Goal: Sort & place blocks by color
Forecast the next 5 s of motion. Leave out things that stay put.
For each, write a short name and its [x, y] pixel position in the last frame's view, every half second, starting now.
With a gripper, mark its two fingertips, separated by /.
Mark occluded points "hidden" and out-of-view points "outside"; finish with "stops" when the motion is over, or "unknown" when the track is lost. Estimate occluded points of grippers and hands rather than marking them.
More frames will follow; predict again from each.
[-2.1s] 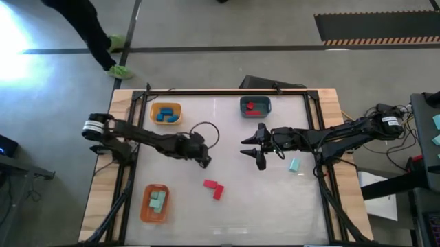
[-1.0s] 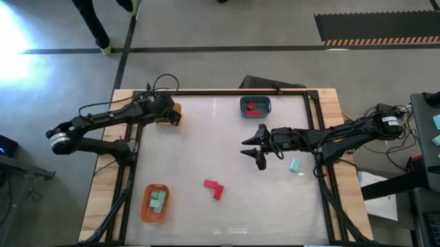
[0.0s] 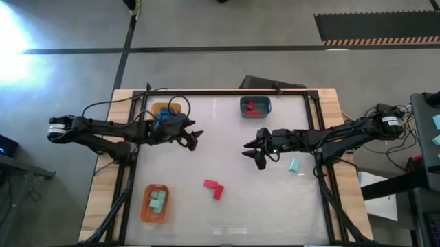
red arch block: [219, 192] [219, 192] [219, 192] [219, 192] [219, 192] hidden hidden hidden hidden [261, 106] [260, 106]
robot's left gripper: [196, 122]/[203, 130] [196, 122]/[203, 130] [197, 123]/[204, 131] [199, 129]/[205, 139] [200, 128]/[205, 139] [200, 128]/[205, 139] [200, 128]/[205, 139] [200, 129]/[205, 139] [200, 129]/[205, 139] [200, 129]/[205, 139] [204, 149]/[208, 160]
robot's right gripper: [242, 153]/[244, 147] [243, 156]/[245, 150] [266, 176]/[268, 170] [229, 195]/[224, 186] [221, 196]/[215, 188] [219, 196]/[216, 192] [227, 191]/[224, 187] [242, 132]/[241, 127] [250, 106]/[252, 102] [254, 105]/[257, 97] [255, 132]/[257, 126]

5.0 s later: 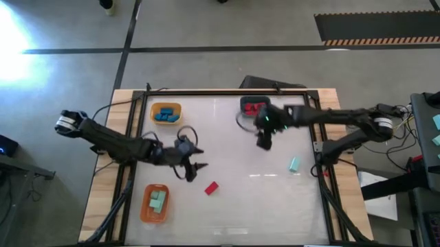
mint green block: [294, 165] hidden hidden hidden hidden [271, 159] [251, 165] [238, 173] [236, 175] [236, 174] [215, 178]
robot's left gripper: [204, 152]/[208, 163] [212, 162]/[216, 174] [212, 159]/[215, 172] [210, 153]/[214, 166] [210, 153]/[214, 166] [212, 155]/[216, 167] [216, 162]/[219, 175] [227, 165]/[230, 180] [234, 165]/[236, 180] [236, 169]/[237, 175] [225, 173]/[227, 178]
robot's right gripper: [255, 135]/[257, 129] [274, 165]/[279, 161] [291, 163]/[301, 160] [291, 170]/[303, 168] [291, 167]/[300, 166] [283, 165]/[288, 162] [248, 167]/[249, 161] [235, 179]/[234, 173] [234, 180]/[233, 174] [235, 182]/[233, 172] [242, 176]/[241, 161]

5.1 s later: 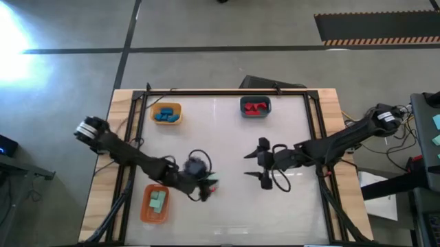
red block: [212, 188] [212, 188] [212, 188] [212, 188] [212, 188] [212, 187] [218, 188] [226, 190] [228, 185] [229, 181] [230, 178]
mint green block: [212, 178] hidden [159, 198] stops
robot's left gripper: [217, 176]/[219, 180] [157, 191]/[161, 194] [155, 193]/[164, 200] [200, 179]/[204, 190] [209, 183]/[213, 193] [210, 185]/[213, 190] [212, 183]/[214, 188] [225, 187]/[225, 192] [225, 184]/[226, 190] [226, 177]/[227, 182] [227, 175]/[228, 182]
robot's right gripper: [244, 173]/[244, 159] [247, 171]/[247, 158] [247, 171]/[247, 159] [255, 174]/[255, 162] [252, 176]/[252, 163] [250, 177]/[250, 164] [244, 181]/[243, 169] [246, 193]/[244, 179] [232, 191]/[232, 178] [230, 187]/[231, 174] [229, 182]/[230, 176]

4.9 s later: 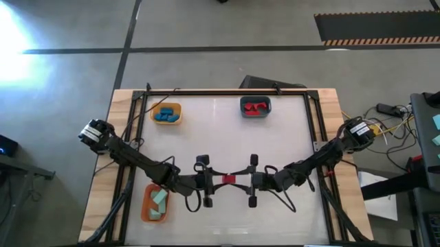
red block: [229, 179] [234, 176] hidden [259, 106] [259, 109] stops
robot's left gripper: [227, 175]/[228, 181] [224, 172]/[226, 182] [215, 155]/[218, 166] [214, 148]/[217, 159] [202, 148]/[203, 155] [183, 143]/[183, 144] [176, 143]/[176, 143] stops
robot's right gripper: [229, 183]/[230, 175] [234, 179]/[234, 173] [255, 110]/[258, 107] [251, 103]/[258, 98] [244, 122]/[248, 116] [249, 139]/[250, 133] [267, 135]/[267, 132] [277, 137]/[277, 135] [283, 141]/[283, 140] stops

